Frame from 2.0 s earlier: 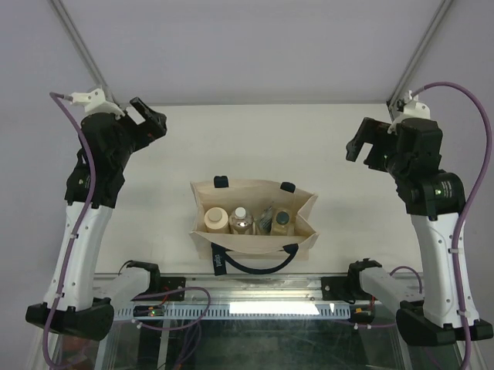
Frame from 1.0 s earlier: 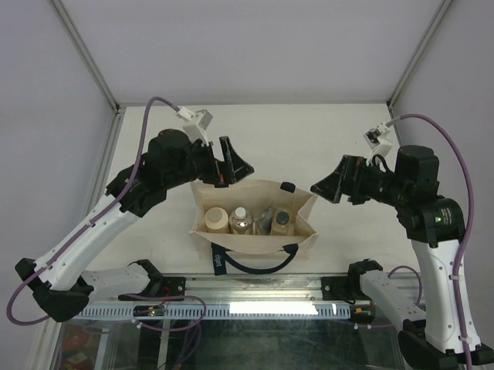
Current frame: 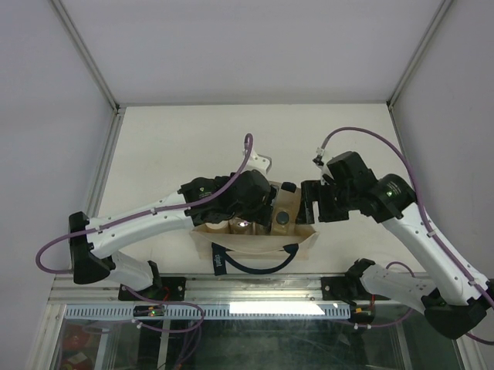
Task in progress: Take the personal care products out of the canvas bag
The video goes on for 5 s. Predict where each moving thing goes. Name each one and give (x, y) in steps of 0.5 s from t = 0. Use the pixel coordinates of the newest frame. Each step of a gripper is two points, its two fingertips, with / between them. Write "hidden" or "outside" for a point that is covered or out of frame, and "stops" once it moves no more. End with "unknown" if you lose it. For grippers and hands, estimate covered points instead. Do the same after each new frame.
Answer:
silver squeeze tube: (264, 220) (264, 220) (264, 220) (264, 220) (262, 218) (257, 208) (248, 195) (240, 149) (205, 110) (169, 135) (162, 141)
robot's left gripper: (247, 206)/(270, 214) (254, 214)/(267, 220) (261, 214)/(267, 217) (263, 214)/(264, 215) (262, 211)/(263, 212) (252, 201)/(254, 202) (233, 188)/(235, 188) (226, 147)/(228, 147) (196, 102)/(198, 102) (163, 125)/(165, 125) (158, 131)/(159, 131)
robot's right gripper: (297, 221)/(318, 219) (308, 217)/(319, 216) (309, 218)/(319, 217) (309, 219)/(319, 218) (310, 220)/(320, 219) (310, 220)/(321, 219) (310, 221)/(322, 219) (311, 220)/(325, 218) (312, 218)/(327, 216) stops

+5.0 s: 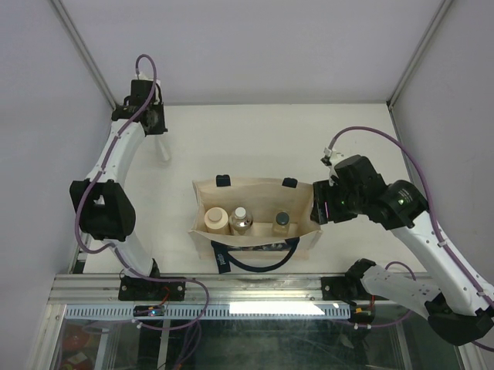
robot's left gripper: (158, 131)/(159, 131) (160, 132)/(168, 132) (147, 133)/(168, 130) (171, 125)/(199, 121) (252, 186)/(275, 200) (265, 221)/(290, 239) (267, 214)/(296, 228) (272, 219)/(291, 227) (275, 220)/(289, 226) (282, 214)/(295, 222) (266, 197)/(282, 204)
robot's right gripper: (313, 216)/(328, 213) (313, 217)/(329, 214) (312, 217)/(328, 214) (314, 219)/(329, 217) (316, 238)/(327, 238) (313, 242)/(324, 243) (314, 239)/(325, 240) (316, 237)/(328, 238) (318, 236)/(329, 236) (318, 234)/(329, 234) (316, 232)/(328, 232)

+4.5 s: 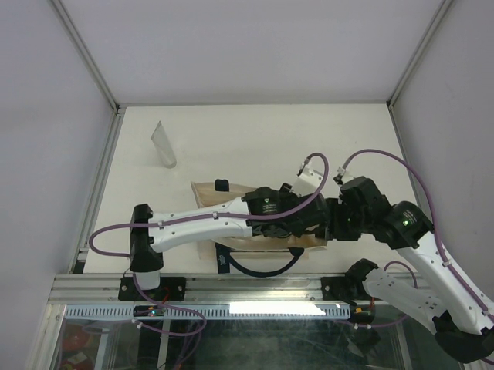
clear rectangular bottle with dark cap: hidden hidden (267, 180) (269, 181) (250, 146) (215, 128) (193, 139) (180, 145) (182, 149) stops
robot's left gripper: (283, 213)/(297, 221) (261, 195)/(276, 201) (247, 166)/(262, 167) (255, 166)/(270, 163) (232, 131)/(245, 123) (200, 111)/(214, 108) (184, 122)/(198, 123) (172, 130)/(185, 130) (174, 138)/(186, 137) (164, 131)/(189, 130) (165, 115)/(193, 109)
robot's right gripper: (317, 234)/(329, 234) (316, 232)/(328, 232) (317, 231)/(329, 231) (318, 230)/(330, 230) (318, 229)/(330, 229) (318, 227)/(331, 227) (319, 224)/(333, 224) (319, 224)/(333, 223) (319, 224)/(332, 223) (319, 224)/(333, 223) (316, 229)/(336, 229)

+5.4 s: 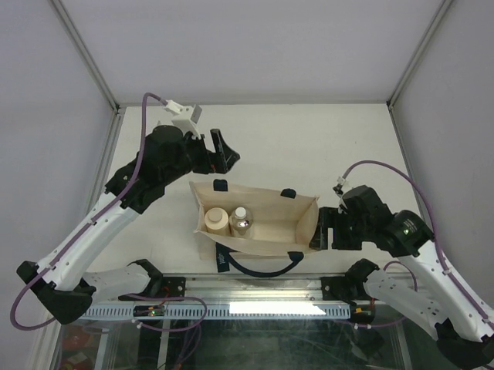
shiny silver bottle with white cap: (241, 222) (241, 222) hidden hidden (241, 222) hidden hidden hidden (249, 221) (258, 218) (261, 204)
robot's left gripper: (213, 153)/(238, 154) (231, 192)/(255, 202) (237, 217)/(266, 229) (227, 211)/(257, 220) (231, 211)/(258, 220) (231, 215)/(256, 224) (238, 215)/(259, 225) (238, 216)/(261, 226) (241, 213)/(264, 223) (247, 204)/(271, 213) (248, 191)/(273, 196)

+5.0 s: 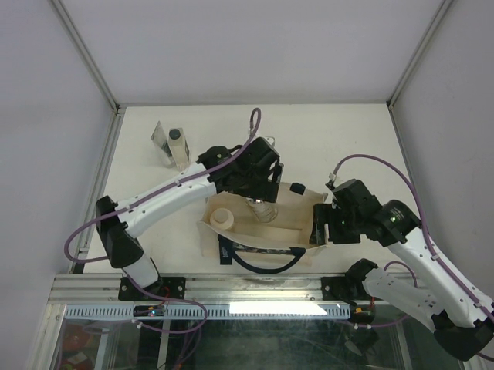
shiny silver bottle with white cap: (261, 206) (256, 182) (233, 144) (209, 124) (199, 137) (207, 146) (202, 149) stops
robot's left gripper: (248, 193)/(273, 198) (242, 171)/(266, 170) (229, 142)/(248, 131) (196, 121)/(216, 109) (185, 134)/(208, 130) (194, 139)/(216, 139) (189, 141)/(210, 142) (190, 144)/(211, 145) (189, 139)/(214, 140) (196, 108)/(225, 108) (209, 138)/(236, 143)

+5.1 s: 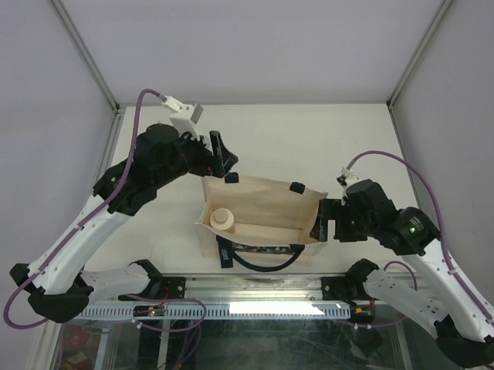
beige canvas bag: (261, 220) (259, 223) (257, 231) (255, 227) (254, 227) (253, 227) (252, 224) stops
cream round bottle: (222, 221) (222, 221) (221, 222) hidden (218, 224) hidden hidden hidden (238, 217) (242, 209) (256, 183)
robot's left gripper: (212, 152)/(237, 157) (233, 200)/(252, 208) (224, 237)/(242, 242) (214, 225)/(237, 227) (206, 210)/(233, 214) (201, 220)/(231, 225) (206, 222)/(230, 225) (214, 220)/(236, 224) (227, 210)/(249, 213) (230, 200)/(251, 200) (246, 175)/(264, 169)
robot's right gripper: (311, 234)/(336, 233) (309, 249)/(331, 248) (304, 259)/(324, 260) (300, 255)/(321, 256) (301, 252)/(323, 252) (301, 250)/(322, 250) (301, 248)/(323, 247) (302, 245)/(325, 244) (303, 240)/(326, 238) stops

